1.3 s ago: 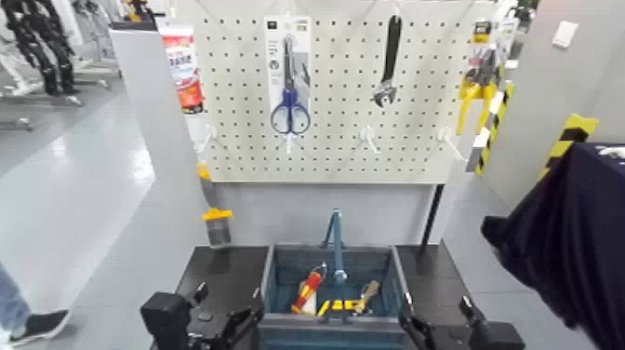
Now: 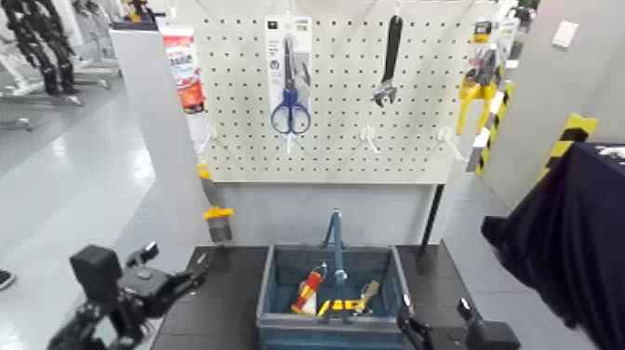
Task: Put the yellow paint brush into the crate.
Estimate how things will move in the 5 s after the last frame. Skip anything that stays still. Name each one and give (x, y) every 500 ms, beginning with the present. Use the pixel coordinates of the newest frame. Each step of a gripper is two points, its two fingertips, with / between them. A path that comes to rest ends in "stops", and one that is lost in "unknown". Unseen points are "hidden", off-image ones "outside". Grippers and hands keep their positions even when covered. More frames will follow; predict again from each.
yellow and gray paint brush: (215, 211) (215, 211) (215, 211) (215, 211) (215, 211) (215, 211) (215, 211) (217, 211) (219, 208) (219, 201) (226, 194)
robot's left gripper: (158, 250)/(207, 262) (150, 222)/(194, 236) (161, 209)/(199, 223) (168, 200)/(203, 215) (183, 189)/(215, 205) (194, 182)/(225, 198) (212, 181)/(228, 189) (221, 186)/(223, 186) (223, 185)/(225, 185) (221, 176)/(223, 177) (227, 166)/(229, 167)
robot's right gripper: (404, 304)/(461, 305) (402, 305)/(458, 306) (399, 305)/(455, 306) (397, 305)/(452, 305) stops

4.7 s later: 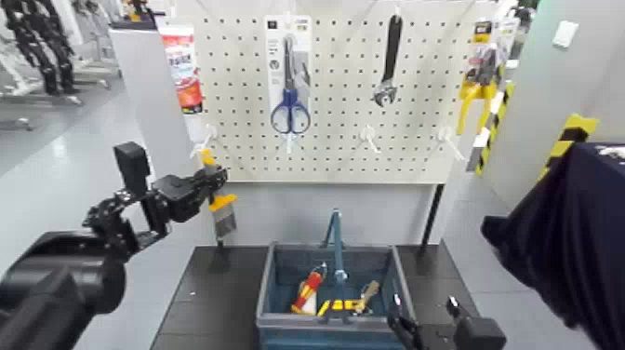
yellow and gray paint brush: (219, 197) (231, 192) (248, 204) (264, 217) (281, 240) (299, 267) (296, 275) (294, 284) (291, 286) stops
robot's left gripper: (222, 171)/(224, 173) (234, 165)/(236, 166) (247, 166)/(248, 167) (256, 184)/(257, 184) (277, 216)/(279, 216) (291, 236)/(293, 236) (295, 244)/(298, 243) (281, 243)/(302, 238) (255, 227)/(288, 223) (233, 219)/(276, 222) (211, 241)/(262, 247)

